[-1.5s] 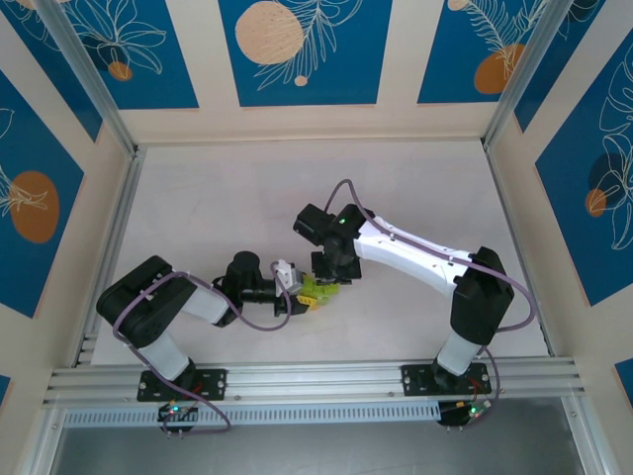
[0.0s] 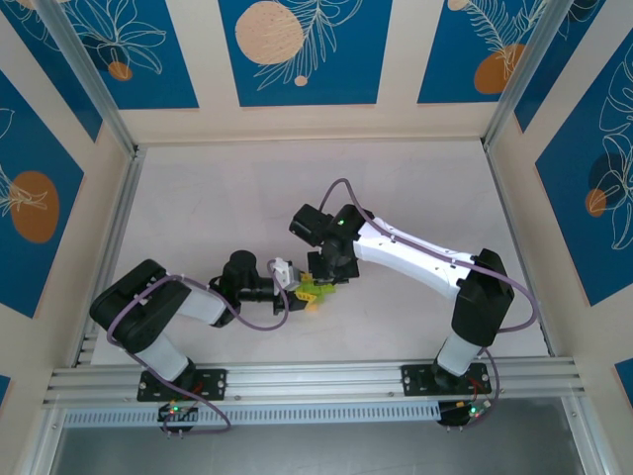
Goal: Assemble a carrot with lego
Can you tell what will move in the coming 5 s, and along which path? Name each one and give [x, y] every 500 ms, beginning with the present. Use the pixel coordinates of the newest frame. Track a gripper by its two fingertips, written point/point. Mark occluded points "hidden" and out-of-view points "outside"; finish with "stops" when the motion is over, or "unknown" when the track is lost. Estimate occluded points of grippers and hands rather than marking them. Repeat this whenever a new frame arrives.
robot's left gripper: [314, 284]/[315, 295] [314, 285]/[316, 296] [315, 285]/[316, 296] [315, 285]/[316, 296] [315, 285]/[316, 296] [315, 285]/[316, 296] [315, 285]/[316, 296] [313, 279]/[316, 304] [312, 276]/[317, 309] [303, 261]/[314, 292] [319, 267]/[321, 283]
robot's right gripper: [324, 280]/[333, 279] [324, 279]/[332, 278] [320, 278]/[328, 278] [320, 277]/[328, 277] [322, 278]/[329, 278] [322, 280]/[330, 280] [316, 282]/[337, 282] [326, 280]/[354, 279] [321, 271]/[350, 269] [319, 281]/[347, 277] [331, 284]/[356, 281]

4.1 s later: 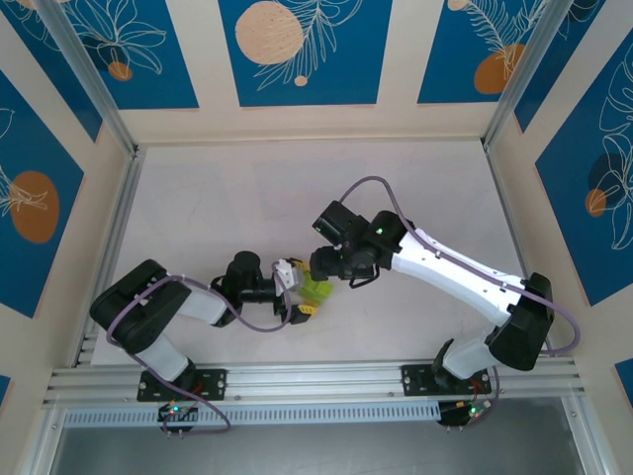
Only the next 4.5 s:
green and orange lego carrot: [315, 289] [315, 287] [315, 285] [316, 276] [319, 262] [320, 263] [321, 267] stops
robot's left gripper: [311, 274]/[317, 307] [304, 259]/[315, 290] [320, 269]/[321, 285] [321, 270]/[322, 279] [321, 244]/[323, 252] [322, 237]/[325, 243] [297, 204]/[311, 217] [206, 220]/[239, 227] [185, 225]/[220, 227] [193, 226]/[227, 230]
robot's right gripper: [320, 272]/[349, 270] [321, 283]/[347, 279] [334, 283]/[358, 280] [340, 281]/[365, 278] [346, 281]/[370, 279] [350, 282]/[373, 281] [370, 246]/[402, 246] [409, 234]/[439, 235] [400, 224]/[431, 223] [400, 222]/[432, 221]

